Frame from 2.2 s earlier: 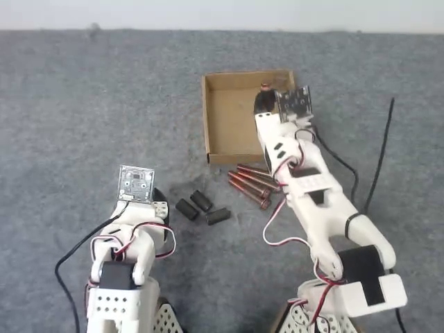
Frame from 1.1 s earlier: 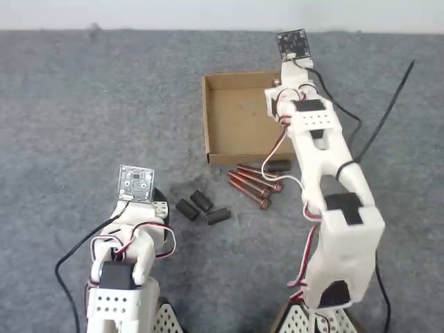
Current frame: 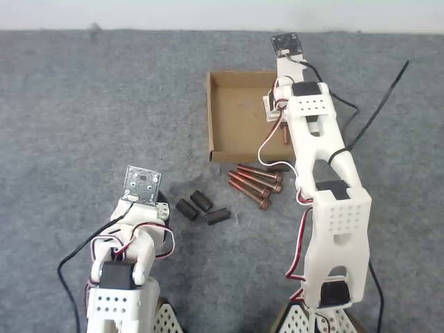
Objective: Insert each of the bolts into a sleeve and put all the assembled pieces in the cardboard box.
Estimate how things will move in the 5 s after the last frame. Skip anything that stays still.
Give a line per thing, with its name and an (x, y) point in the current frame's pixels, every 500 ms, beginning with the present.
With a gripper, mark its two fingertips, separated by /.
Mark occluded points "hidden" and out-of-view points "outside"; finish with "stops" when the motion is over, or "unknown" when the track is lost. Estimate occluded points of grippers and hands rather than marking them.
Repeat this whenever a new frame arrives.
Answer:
left gripper: (153, 190)/(158, 191) (153, 190)/(158, 191) (153, 190)/(158, 191) (151, 190)/(157, 191) (149, 190)/(154, 191) (139, 189)/(144, 189) (124, 187)/(130, 186) (114, 185)/(121, 185) stops
right gripper: (276, 115)/(291, 114) (279, 113)/(296, 111) (269, 132)/(287, 128) (250, 169)/(265, 161) (231, 210)/(241, 197) (222, 226)/(228, 210) (220, 225)/(222, 208) (220, 224)/(219, 207) (221, 223)/(219, 207) (219, 220)/(218, 209) (256, 212)/(259, 204)

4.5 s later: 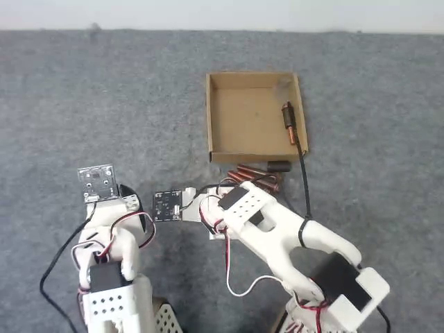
left gripper: (114, 185)/(121, 185) (115, 185)/(121, 185) (116, 185)/(121, 185) (124, 180)/(130, 180) (143, 168)/(150, 170) (170, 162)/(178, 167) (224, 176)/(226, 191) (245, 181)/(245, 197) (251, 183)/(249, 199) (256, 184)/(254, 199) (257, 191)/(258, 202)
right gripper: (219, 220)/(218, 209) (256, 212)/(259, 204) (292, 203)/(301, 199) (320, 201)/(331, 199) (335, 208)/(347, 207) (347, 214)/(359, 214) stops

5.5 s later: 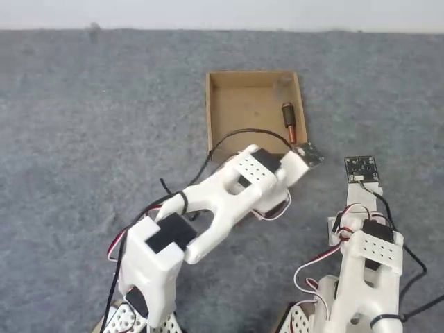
black sleeve: hidden hidden hidden hidden (306, 126) (291, 123) (265, 118) (248, 127) (248, 149) (254, 162) (257, 168)
left gripper: (255, 194)/(261, 200) (226, 182)/(233, 187) (170, 178)/(178, 179) (119, 183)/(127, 181) (104, 187)/(112, 184) (104, 187)/(112, 184) (104, 187)/(112, 184) (104, 187)/(112, 184) (104, 187)/(112, 184) (105, 186)/(114, 183) (108, 183)/(116, 180)
right gripper: (345, 216)/(357, 216) (345, 216)/(357, 216) (338, 214)/(349, 213) (321, 187)/(333, 184) (306, 143)/(318, 139) (284, 122)/(298, 119) (257, 117)/(272, 115) (240, 126)/(255, 123) (242, 149)/(255, 145) (247, 163)/(261, 158) (250, 168)/(264, 163)

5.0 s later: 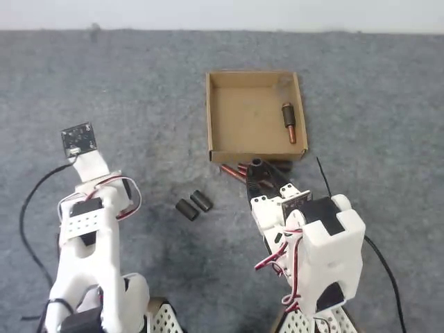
black sleeve: (257, 168) (254, 159) (247, 155) (246, 157) (247, 159) (249, 160) hidden hidden hidden hidden hidden
copper bolt: hidden (157, 130) (192, 124) (221, 121) (230, 124) (237, 126) (241, 130) (242, 133) (244, 143) (246, 153) (246, 158)
left gripper: (108, 183)/(116, 180) (136, 144)/(145, 143) (186, 118)/(196, 119) (215, 115)/(226, 116) (224, 117)/(235, 118) (232, 119)/(243, 121) (235, 123)/(247, 125) (236, 126)/(247, 128) (238, 137)/(249, 139) (240, 147)/(251, 150) (241, 153)/(252, 155)
right gripper: (250, 168)/(264, 163) (247, 158)/(261, 154) (240, 154)/(255, 150) (239, 157)/(253, 152) (240, 158)/(255, 154) (242, 160)/(256, 156) stops

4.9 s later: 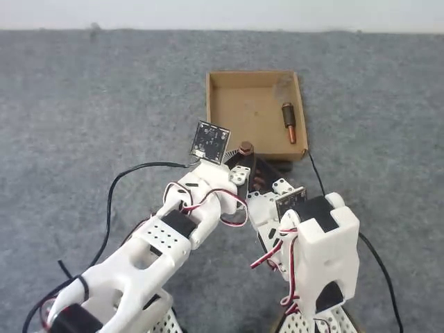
black sleeve: hidden hidden (255, 163) (257, 162) (260, 160) (265, 158) (270, 156) (275, 142) (280, 122) (286, 101) (287, 85)
copper bolt: (246, 158) (246, 158) (255, 163) (256, 163) (259, 161) (265, 159) (270, 156) (275, 143) (281, 123) (286, 102) (289, 92)
left gripper: (241, 153)/(252, 155) (241, 153)/(252, 155) (248, 157)/(259, 160) (245, 153)/(259, 159) (228, 154)/(243, 159) (191, 160)/(203, 163) (155, 166)/(162, 166) (140, 169)/(145, 168) stops
right gripper: (243, 162)/(257, 158) (245, 162)/(259, 157) (249, 162)/(264, 157) (250, 161)/(265, 156) (253, 159)/(268, 155) (258, 156)/(273, 152) (262, 154)/(278, 150) (268, 140)/(282, 137) (273, 119)/(287, 117) (278, 98)/(292, 96) (281, 85)/(293, 83)

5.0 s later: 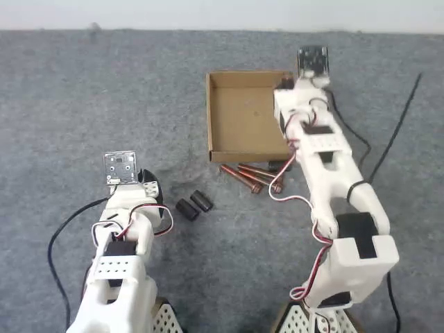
black sleeve: (287, 85) hidden hidden hidden hidden hidden hidden hidden (256, 126) stops
copper bolt: (289, 92) (287, 105) (275, 127) (274, 128) (273, 128) (273, 129) (267, 130) (261, 131) stops
left gripper: (139, 171)/(144, 170) (139, 171)/(144, 170) (139, 171)/(144, 170) (139, 171)/(144, 170) (139, 171)/(144, 170) (139, 171)/(144, 170) (130, 175)/(136, 174) (122, 179)/(128, 177) (117, 181)/(123, 180) stops
right gripper: (281, 85)/(293, 83) (282, 96)/(294, 96) (268, 119)/(280, 117) (267, 118)/(280, 115) (265, 118)/(280, 114) (263, 118)/(280, 112) (240, 150)/(255, 142) (216, 181)/(230, 171) (204, 199)/(215, 188) (206, 195)/(217, 185) (209, 191)/(218, 182)

